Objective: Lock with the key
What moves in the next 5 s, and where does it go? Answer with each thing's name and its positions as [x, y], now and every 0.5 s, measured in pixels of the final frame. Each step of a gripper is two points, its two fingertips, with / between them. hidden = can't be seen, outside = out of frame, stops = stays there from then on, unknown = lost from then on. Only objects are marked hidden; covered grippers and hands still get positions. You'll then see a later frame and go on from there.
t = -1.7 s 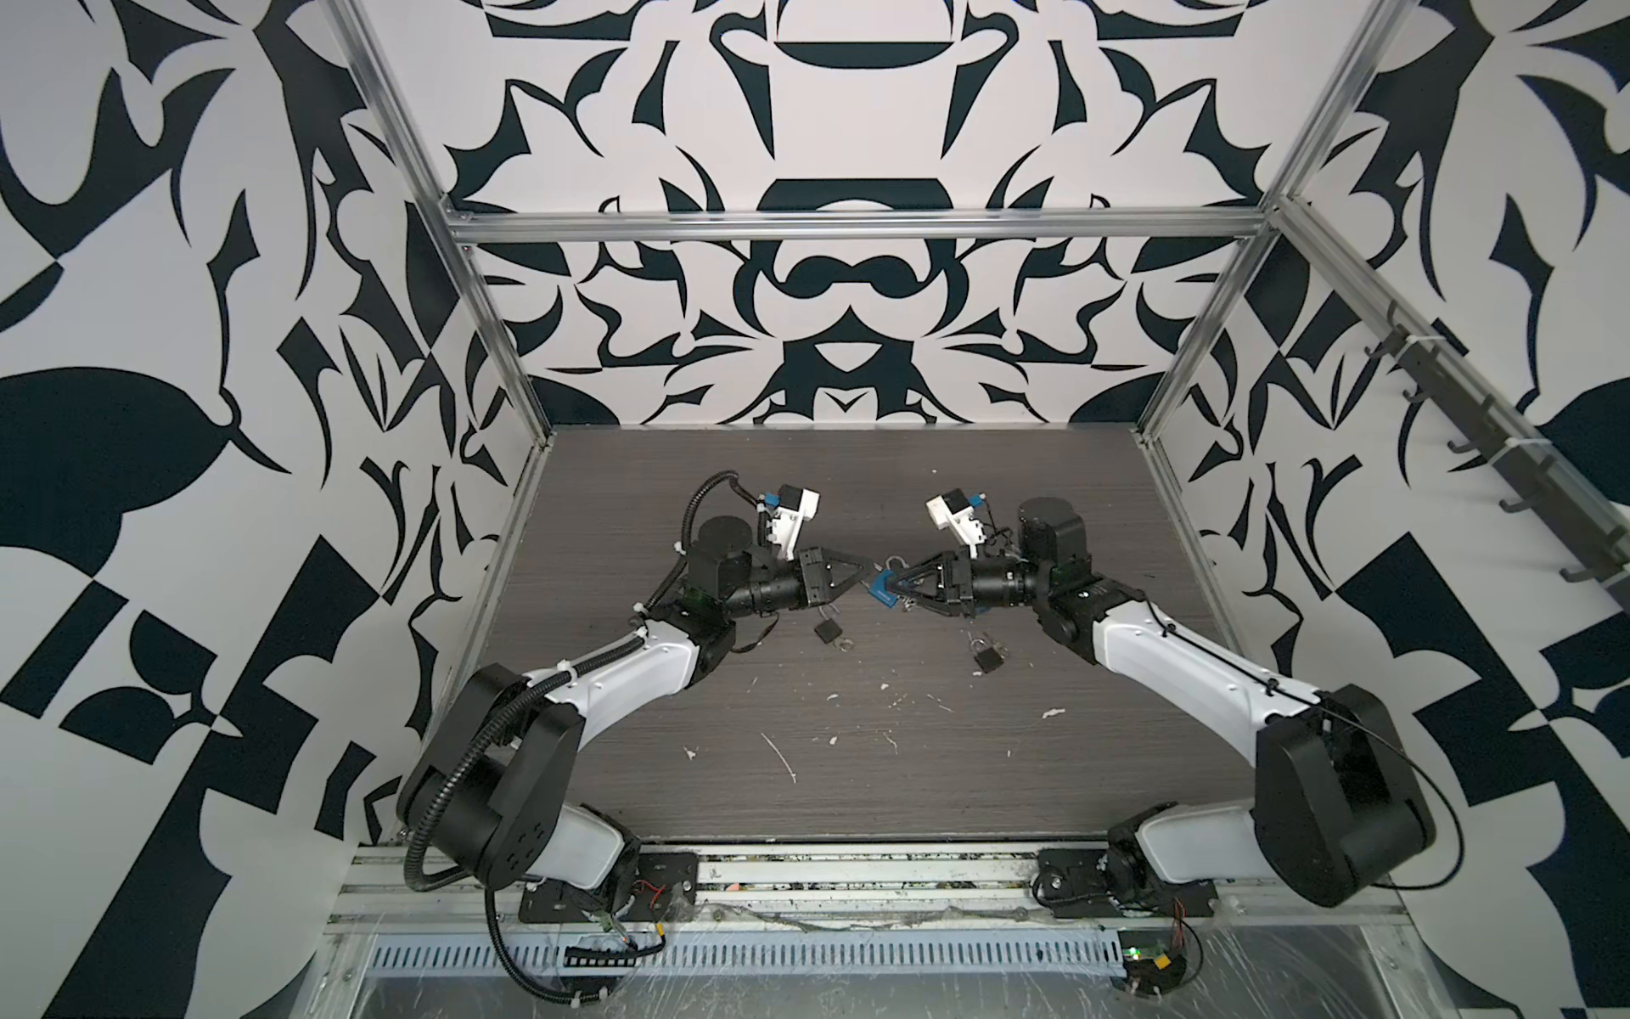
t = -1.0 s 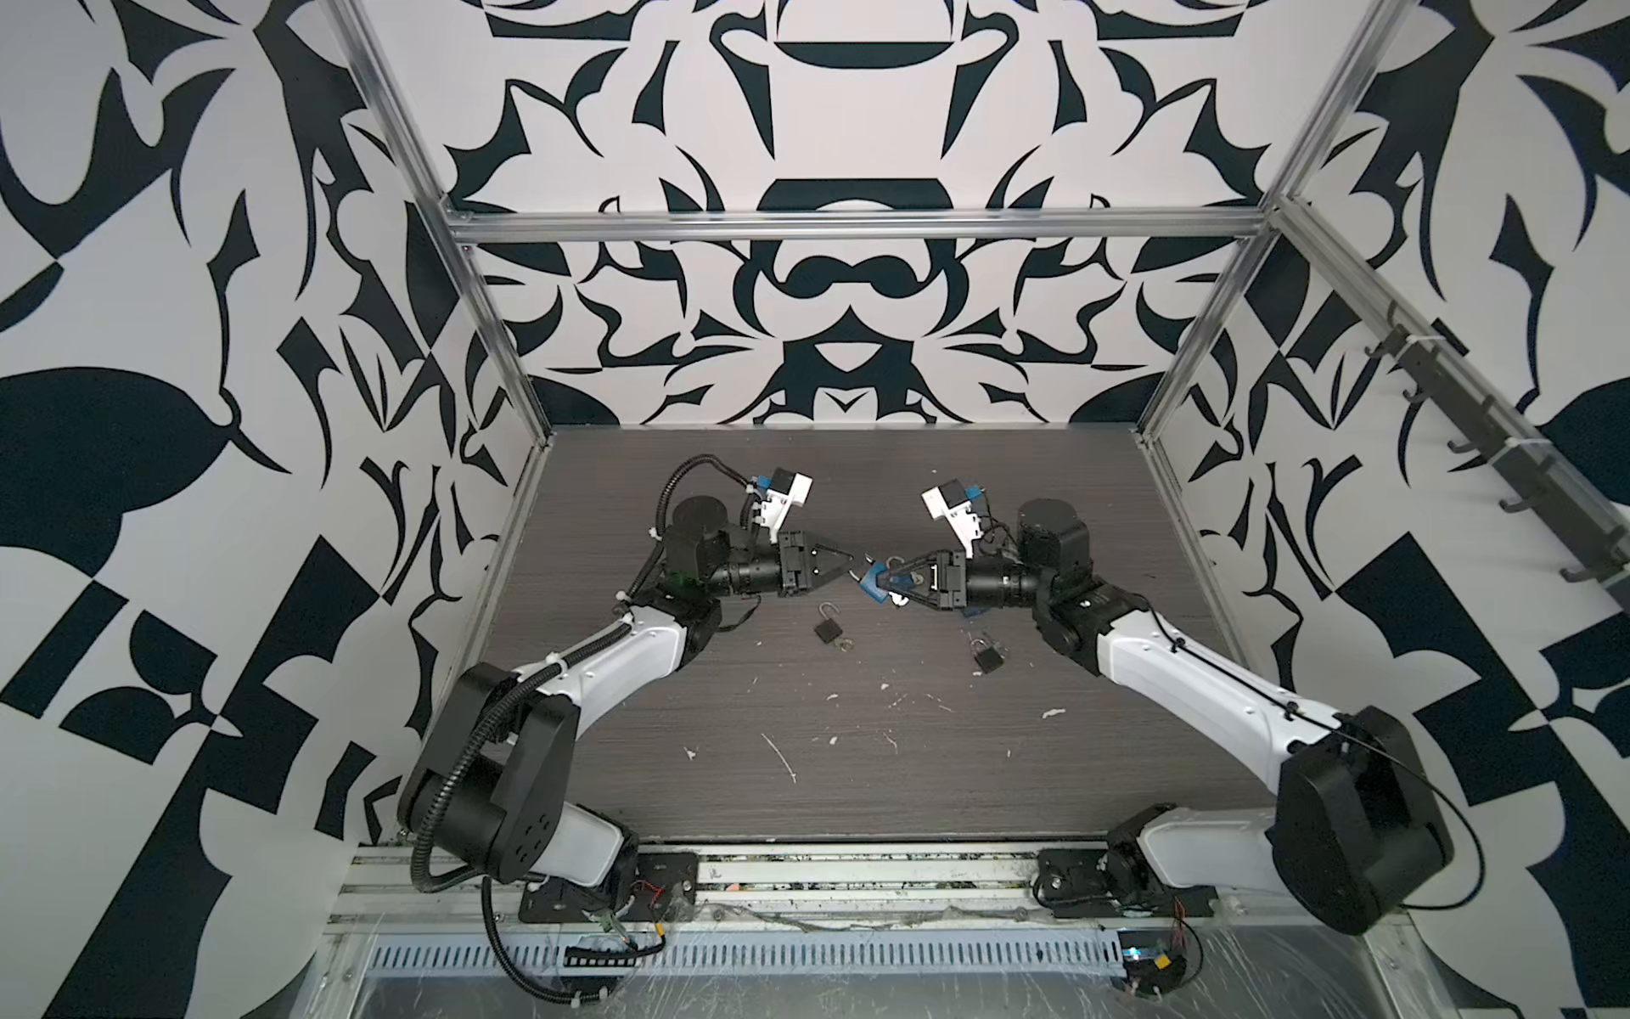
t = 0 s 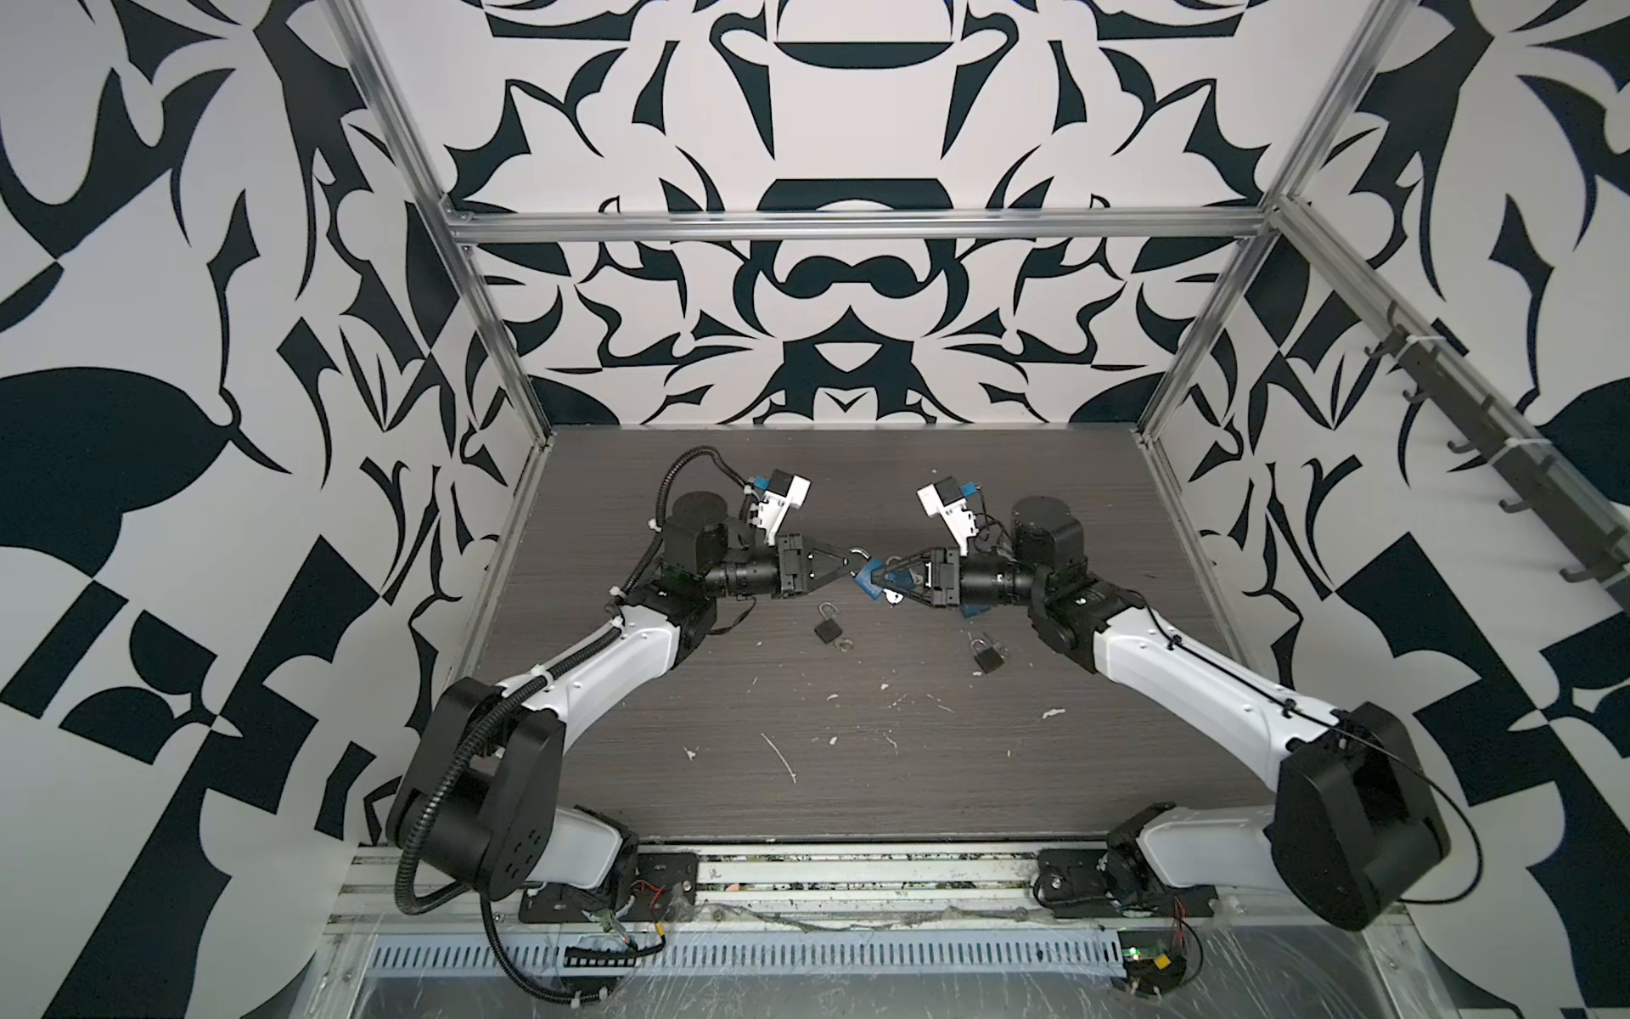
blue padlock: [868, 576] [865, 566] [861, 557] [861, 555] [861, 551] [855, 548] [835, 538] [820, 533] [855, 586] [888, 631] [907, 638]
robot's left gripper: [859, 563]/[860, 563] [855, 558]/[855, 558] [848, 542]/[849, 542] [849, 540]/[850, 539] [849, 539]/[850, 539] [840, 528]/[841, 528] [819, 527]/[820, 526] [798, 514]/[799, 514] [842, 579]/[843, 579] [882, 619]/[883, 619] [904, 627]/[905, 626]
robot's right gripper: [872, 577]/[874, 578] [877, 572]/[883, 575] [887, 569]/[892, 572] [885, 566]/[890, 567] [883, 566]/[885, 567] [880, 559]/[880, 559] [876, 560]/[876, 560] [907, 564]/[907, 564] [951, 574]/[951, 574] [989, 579]/[989, 579] [995, 596]/[995, 596]

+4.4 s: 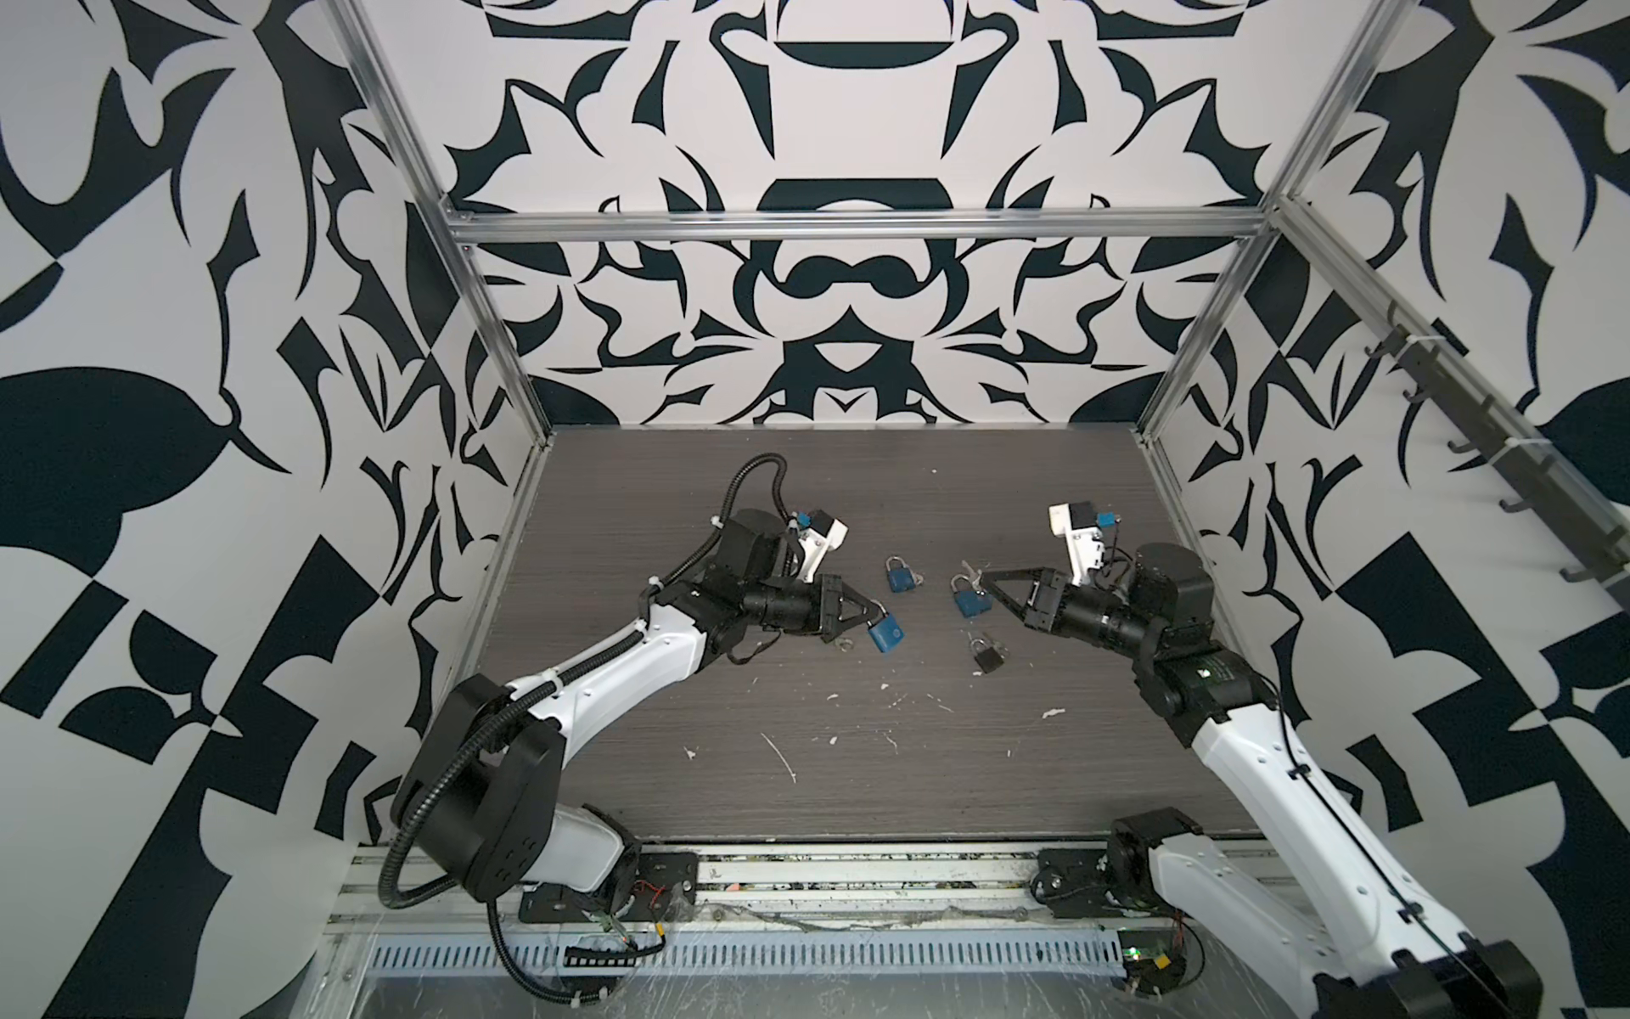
blue padlock: [884, 629] [903, 637] [917, 644] stops
robot's left gripper: [875, 612]/[877, 612] [900, 627]/[902, 627] [914, 629]/[916, 629] [913, 639]/[915, 639] [901, 638]/[914, 636] [883, 622]/[896, 620] [873, 595]/[885, 594] [874, 593]/[886, 591] [871, 595]/[883, 593] [815, 596]/[826, 591] [773, 572]/[784, 567]
robot's right gripper: [983, 578]/[983, 578] [997, 594]/[997, 594] [990, 593]/[990, 593] [988, 594]/[988, 594] [986, 598]/[986, 598] [952, 631]/[952, 631] [945, 648]/[945, 648] [941, 645]/[941, 645] [939, 644]/[944, 645] [910, 620]/[915, 620] [845, 623]/[863, 615]

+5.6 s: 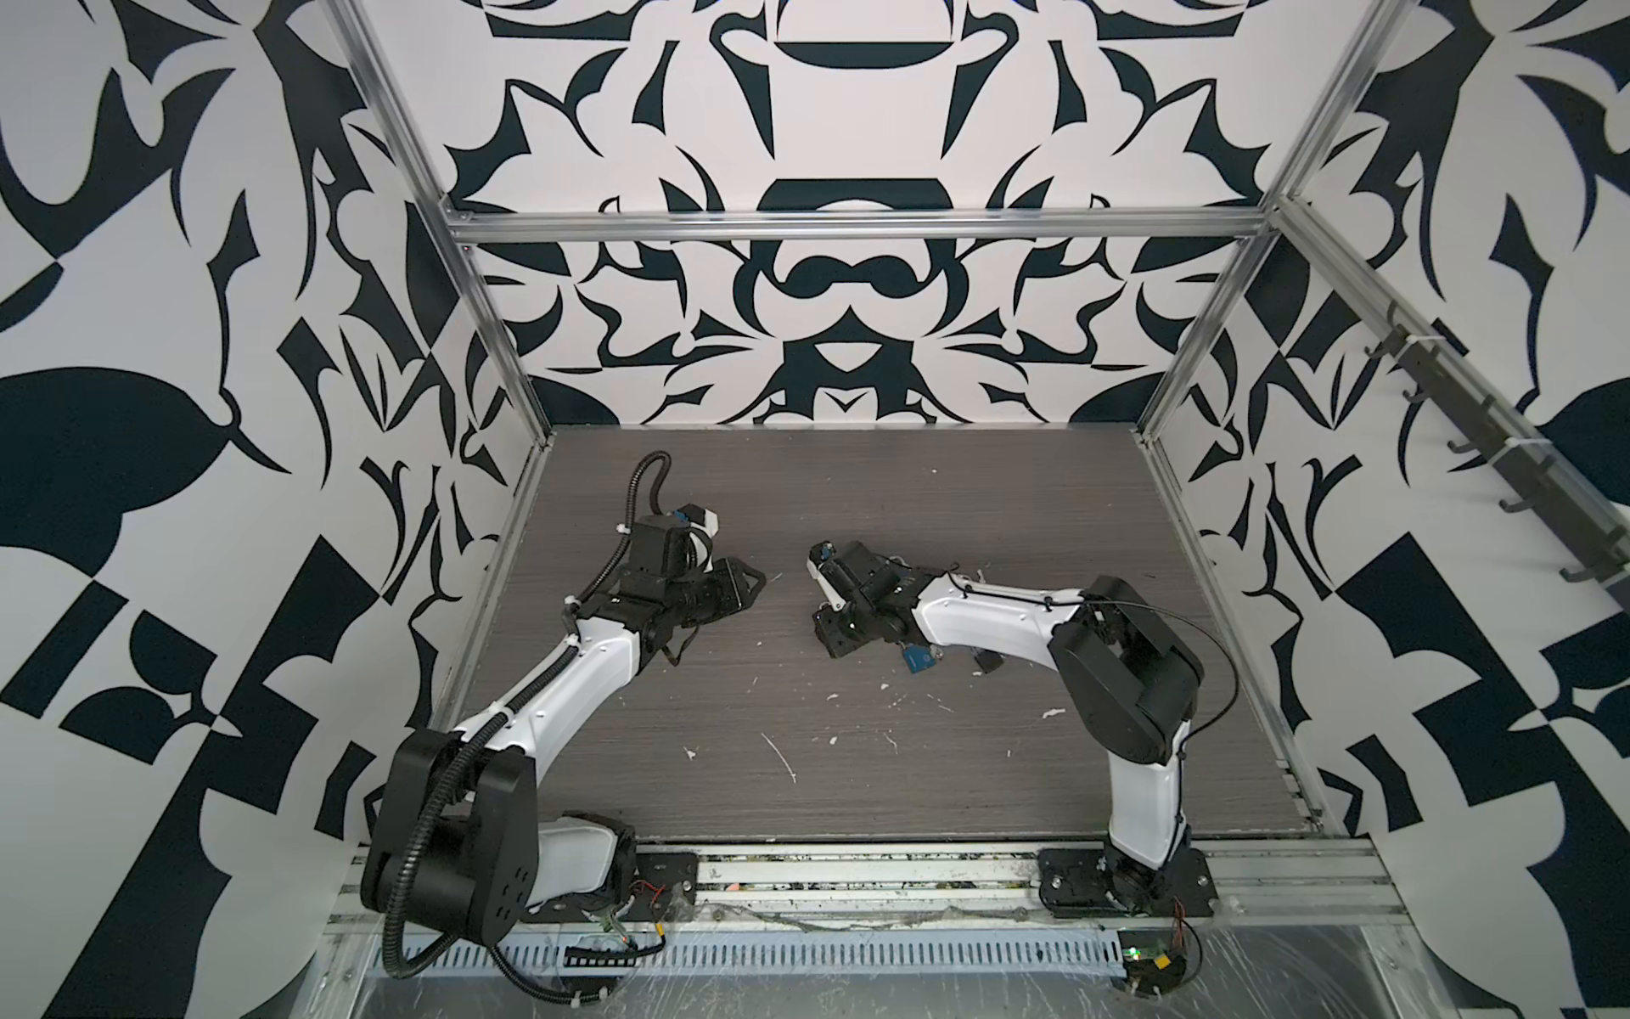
black padlock: [828, 629] [828, 629] [828, 627] [828, 625] [829, 628] [830, 633] [830, 634] [832, 630] [841, 613] [845, 601] [846, 599]
robot's left gripper: [749, 584]/[763, 579] [745, 583]/[760, 577] [743, 587]/[758, 581] [754, 586]/[768, 580] [805, 600]/[817, 596] [823, 604]/[833, 600] [829, 604]/[836, 601] [836, 599]/[837, 598] [836, 581]/[836, 581] stops
robot's right gripper: [819, 634]/[844, 621] [821, 634]/[839, 623] [821, 633]/[835, 624] [822, 622]/[836, 612] [822, 643]/[835, 632] [822, 642]/[836, 631] [823, 641]/[837, 630] [826, 637]/[840, 625] [817, 622]/[843, 605] [857, 603]/[878, 593] [845, 606]/[861, 597]

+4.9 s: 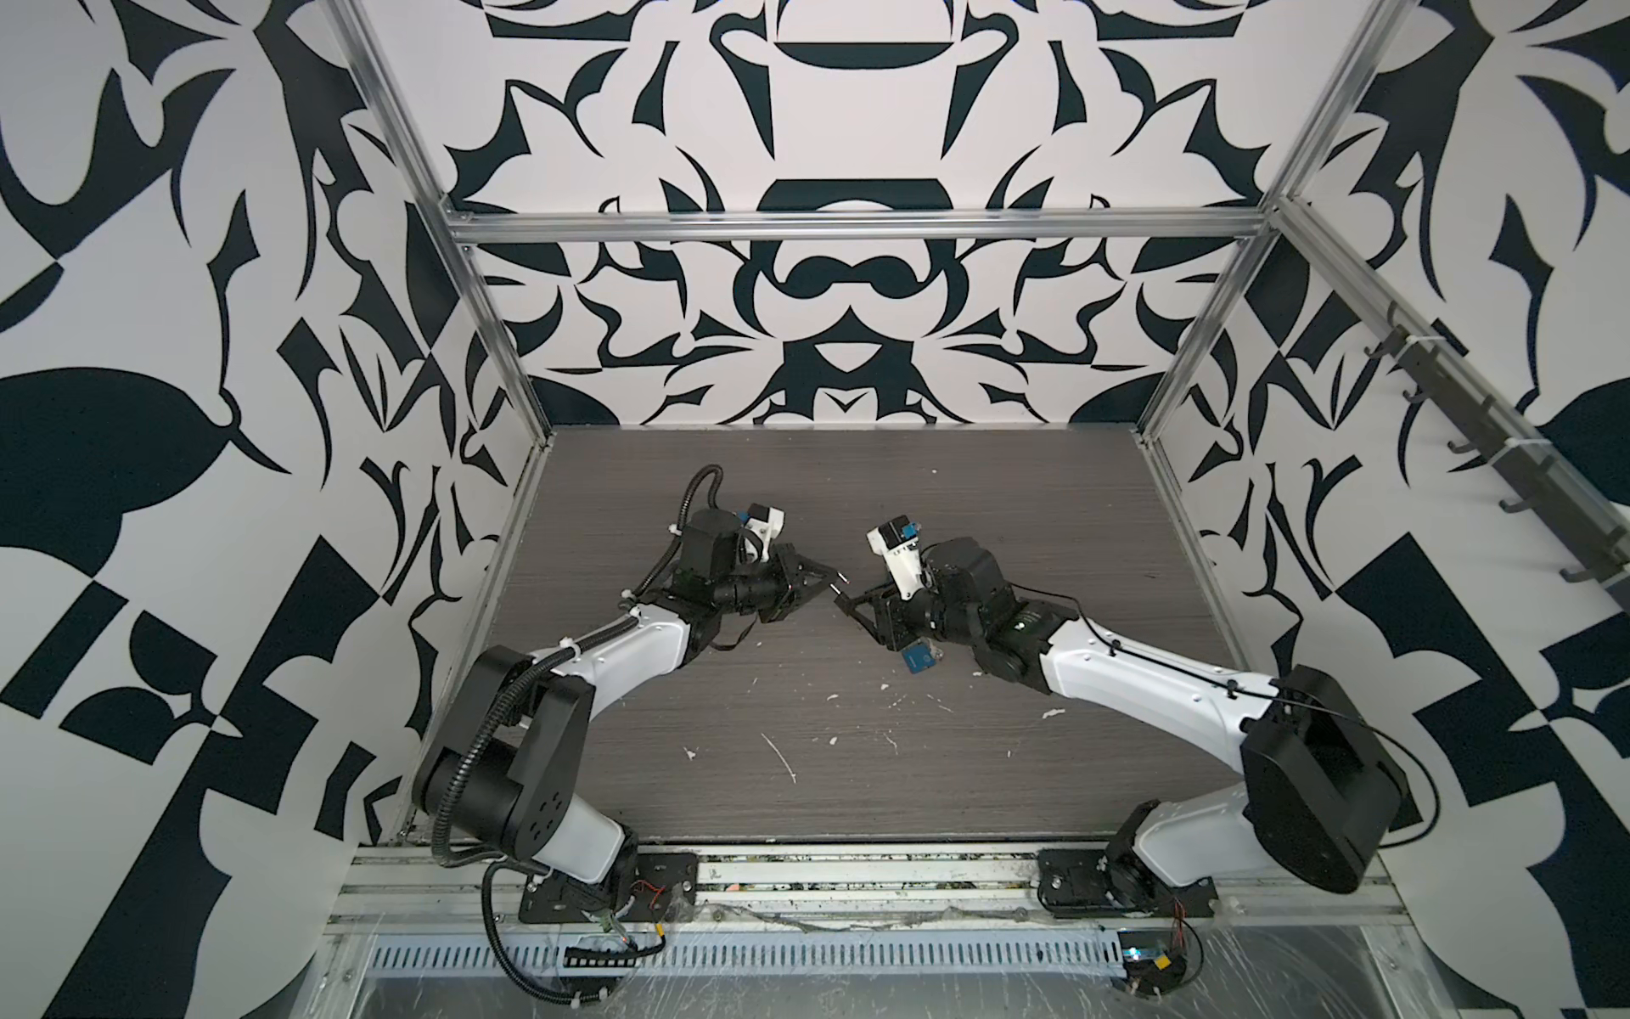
robot's left gripper: [836, 575]/[837, 575] [836, 575]/[837, 575] [836, 575]/[837, 575] [837, 573]/[837, 573] [837, 571]/[837, 571] [828, 569]/[833, 562] [804, 546]/[816, 542] [828, 548]/[837, 547] [844, 563]/[849, 562] stops
robot's right gripper: [846, 607]/[864, 597] [838, 599]/[850, 592] [837, 599]/[850, 592] [835, 601]/[850, 593] [838, 599]/[844, 596] [840, 600]/[844, 598] [846, 622]/[849, 621] [845, 625]/[847, 624] [858, 607]/[859, 607] [860, 597]/[861, 597] [870, 576]/[871, 576]

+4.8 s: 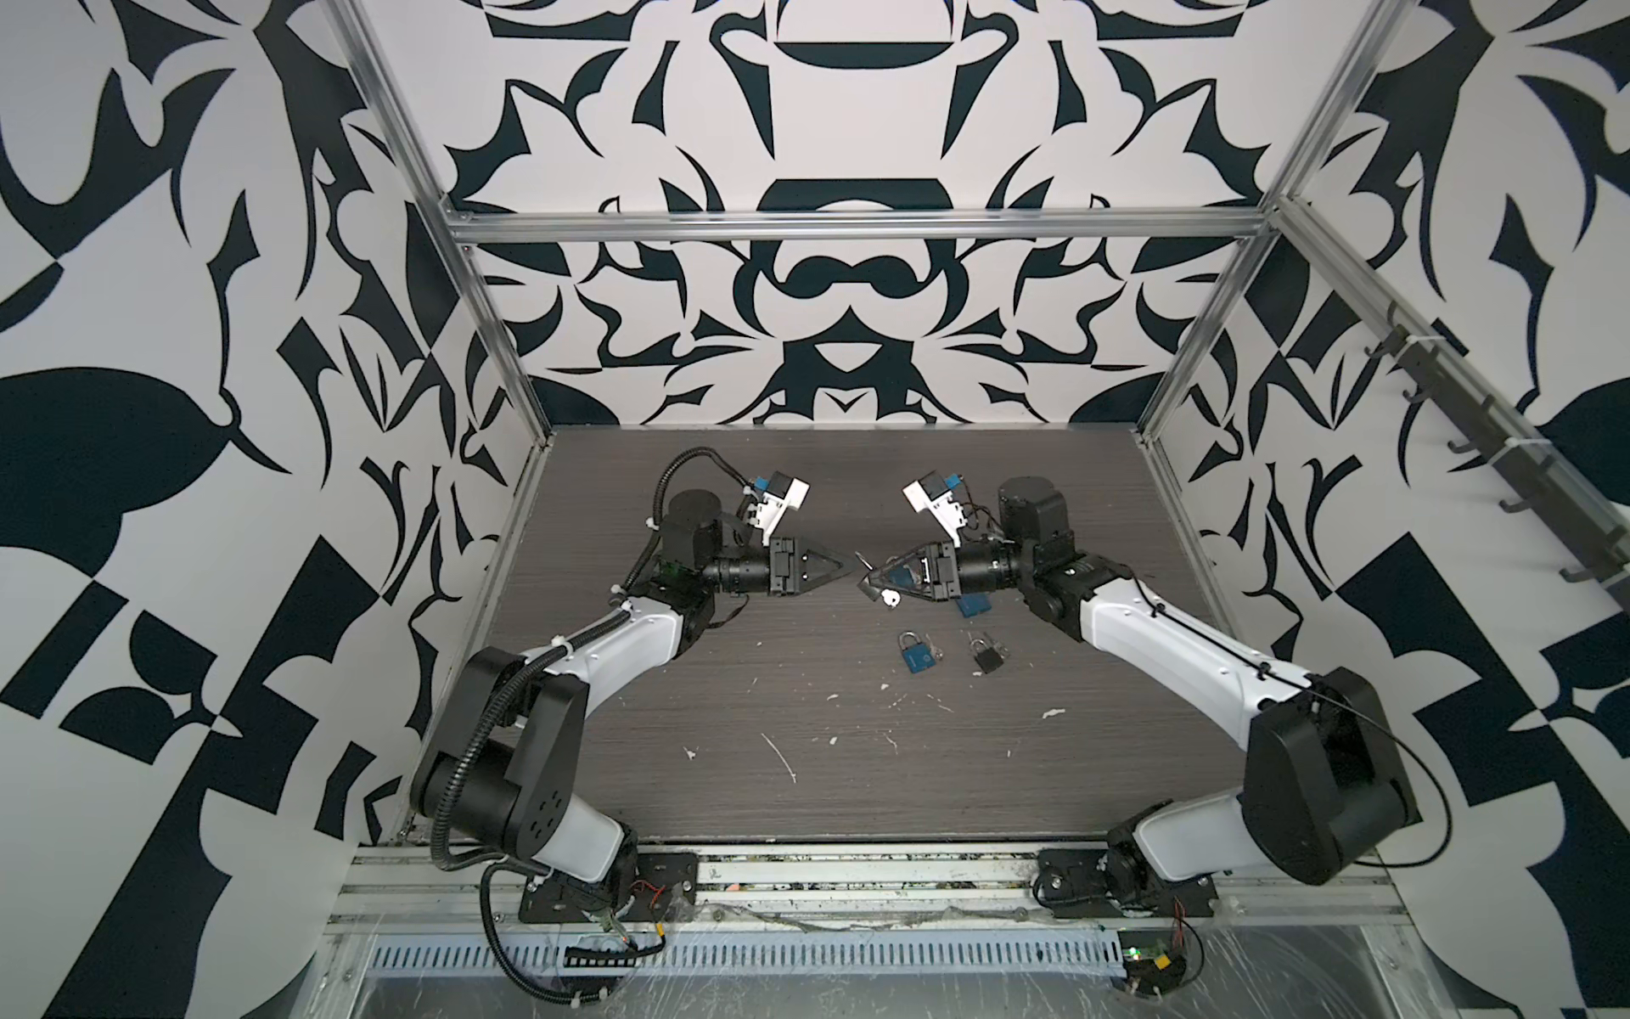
robot's left gripper: [850, 567]/[853, 565] [830, 549]/[834, 546] [853, 527]/[856, 525] [859, 550]/[864, 548] [857, 558]/[860, 556] [854, 562]/[856, 561] [852, 562]/[853, 562] [850, 556]/[851, 556] [853, 561]/[853, 561] stops

